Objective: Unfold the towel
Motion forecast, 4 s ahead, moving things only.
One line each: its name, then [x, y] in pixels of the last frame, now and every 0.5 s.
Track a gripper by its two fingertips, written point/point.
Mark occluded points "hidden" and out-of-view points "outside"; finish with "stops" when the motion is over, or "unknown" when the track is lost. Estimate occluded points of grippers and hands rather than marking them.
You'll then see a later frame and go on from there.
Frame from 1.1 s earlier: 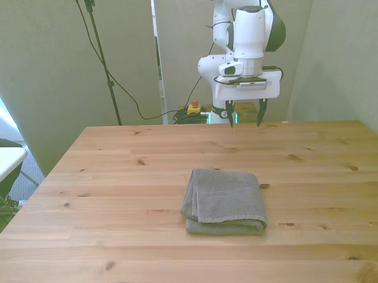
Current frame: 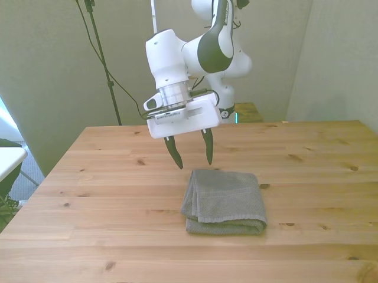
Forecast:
gray towel: [225, 202] [225, 202] [225, 202] [225, 201] [225, 201] [227, 201] [229, 200] [249, 203] [274, 208]
gripper: [184, 167]/[210, 163] [190, 176]/[215, 171] [191, 177]/[217, 172] [195, 176]/[213, 173] [198, 174]/[206, 172] [208, 167]/[208, 167] [230, 161]/[231, 161] [298, 160]/[298, 160] [346, 172]/[346, 172]

